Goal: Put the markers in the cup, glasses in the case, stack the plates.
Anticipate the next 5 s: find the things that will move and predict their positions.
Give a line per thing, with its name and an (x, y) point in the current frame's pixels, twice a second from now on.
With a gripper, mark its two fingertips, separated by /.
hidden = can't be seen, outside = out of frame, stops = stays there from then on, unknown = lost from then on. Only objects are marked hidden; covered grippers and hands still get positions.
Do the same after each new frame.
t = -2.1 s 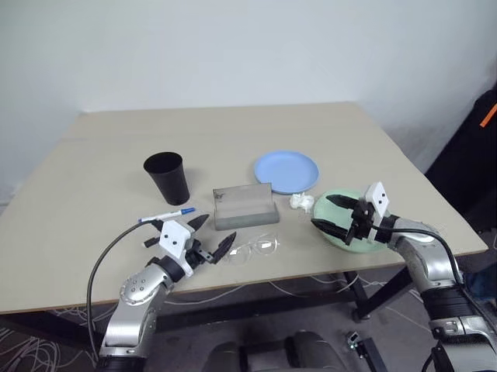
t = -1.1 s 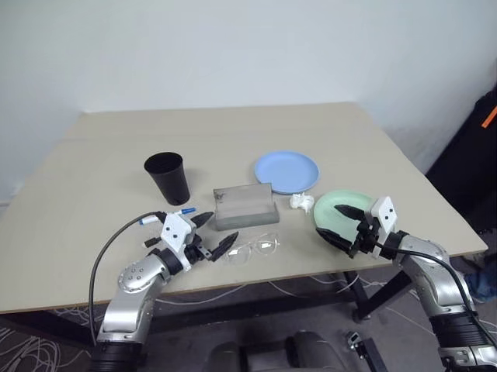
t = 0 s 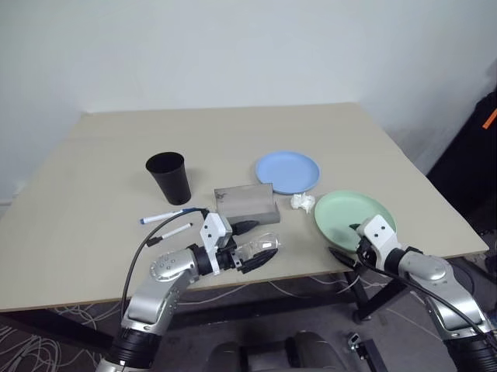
green plate: (354, 222) (354, 222) (367, 215) (356, 167) (301, 152) (287, 170) stops
crumpled white tissue: (302, 202) (302, 202) (302, 202) (302, 202) (302, 202) (302, 202) (302, 202) (302, 202) (300, 194) (293, 164) (288, 169)
left gripper: (259, 222)/(278, 249) (258, 223)/(276, 250) (257, 224)/(276, 250) (256, 222)/(274, 248) (248, 222)/(268, 246) (245, 223)/(266, 246) (247, 216)/(267, 240) (248, 216)/(268, 240) (246, 218)/(266, 242) (245, 217)/(264, 241) (244, 214)/(258, 241)
right gripper: (349, 226)/(328, 248) (350, 232)/(336, 249) (347, 236)/(344, 239) (340, 191)/(337, 195) (292, 175)/(290, 180) (290, 157)/(284, 181) (305, 177)/(297, 197) (302, 192)/(294, 205) (299, 193)/(295, 197) (294, 164)/(290, 168) (300, 181)/(293, 189)

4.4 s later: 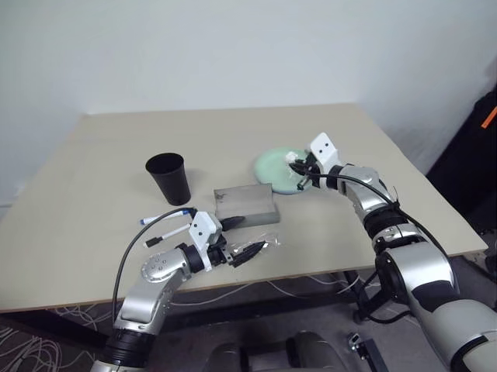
crumpled white tissue: (294, 163) (289, 168) (283, 173) (280, 177) stops
clear-framed glasses: (252, 248) (252, 248) (252, 248) (252, 248) (254, 249) (255, 250) (256, 251) (256, 251) (258, 245) (261, 236) (262, 230)
left gripper: (245, 217)/(266, 241) (245, 215)/(260, 241) (244, 213)/(254, 241) (245, 217)/(249, 245) (249, 227)/(252, 246) (254, 237)/(255, 246) (257, 243)/(257, 247) (258, 244)/(257, 247) (258, 239)/(257, 242) (259, 229)/(258, 233) (259, 224)/(259, 227)
right gripper: (293, 161)/(289, 164) (298, 178)/(292, 185) (304, 194)/(296, 206) (308, 203)/(299, 217) (309, 205)/(299, 220) (310, 208)/(300, 222) stops

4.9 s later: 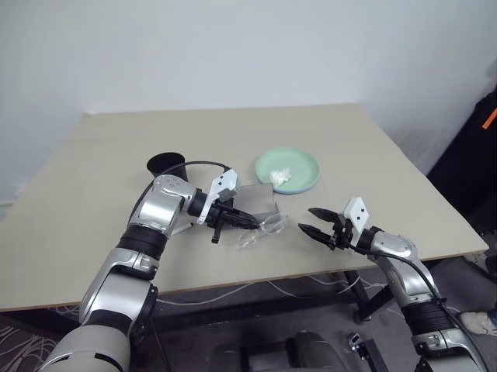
clear-framed glasses: (262, 230) (262, 230) (262, 230) (261, 217) (253, 172) (245, 169) (239, 168) (247, 182) (252, 193) (252, 202) (252, 209)
left gripper: (259, 224)/(259, 227) (259, 224)/(259, 227) (259, 224)/(259, 227) (257, 210)/(257, 214) (250, 165)/(250, 168) (244, 162)/(244, 165) (238, 160)/(238, 164) (246, 174)/(247, 178) (251, 184)/(252, 188) (252, 193)/(252, 197) (252, 201)/(252, 205)

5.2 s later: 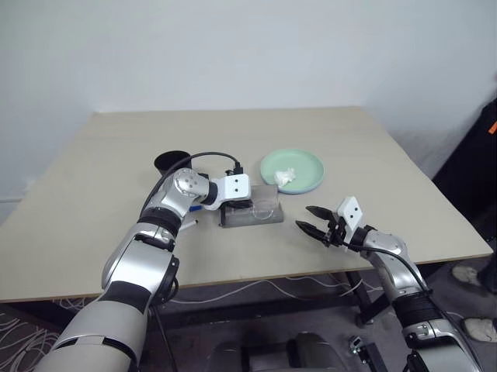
left gripper: (252, 202)/(252, 205) (248, 197)/(248, 201) (247, 198)/(247, 206) (245, 198)/(246, 212) (243, 189)/(244, 203) (242, 181)/(242, 192) (241, 175)/(241, 184) (243, 198)/(244, 203) (240, 207)/(241, 210) (190, 230)/(190, 233) (179, 224)/(185, 241)

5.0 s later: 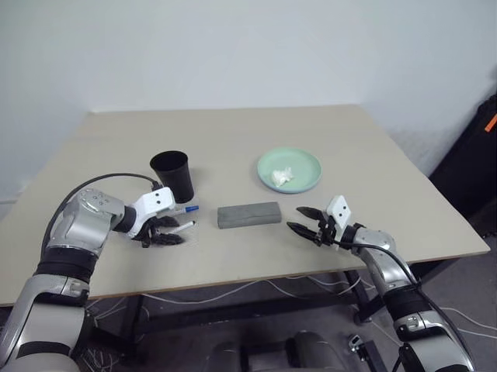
white marker with black cap: (173, 232) (171, 236) (171, 235) (171, 235) (172, 234) (174, 233) (178, 231) (195, 213) (206, 155) (185, 111) (168, 116)
left gripper: (179, 224)/(185, 241) (179, 229)/(183, 246) (185, 228)/(187, 236) (190, 218)/(191, 221) (171, 221)/(174, 232) (159, 224)/(164, 242) (166, 233)/(167, 240) (185, 219)/(185, 223) (200, 167)/(201, 172) (182, 127)/(186, 130) (166, 128)/(170, 131)
right gripper: (296, 208)/(287, 222) (297, 210)/(287, 225) (297, 211)/(288, 226) (297, 211)/(287, 226) (295, 211)/(286, 227) (292, 215)/(283, 230) (291, 216)/(282, 232) (290, 216)/(282, 231) stops

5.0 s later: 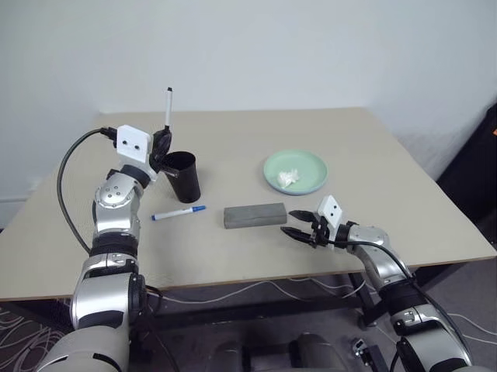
white marker with black cap: (168, 116) (179, 146) hidden hidden hidden hidden hidden hidden hidden hidden hidden
white marker with blue cap: (179, 212) (179, 212) (179, 212) (176, 212) (176, 212) (177, 212) (177, 212) (178, 214) (179, 220) (180, 222) (189, 220)
left gripper: (166, 128)/(170, 131) (166, 136)/(182, 140) (164, 132)/(188, 140) (176, 153)/(189, 170) (172, 181)/(178, 203) (166, 191)/(171, 219) (169, 202)/(175, 229) (170, 211)/(178, 235) (171, 217)/(176, 235) (174, 222)/(175, 227) (182, 219)/(184, 226)

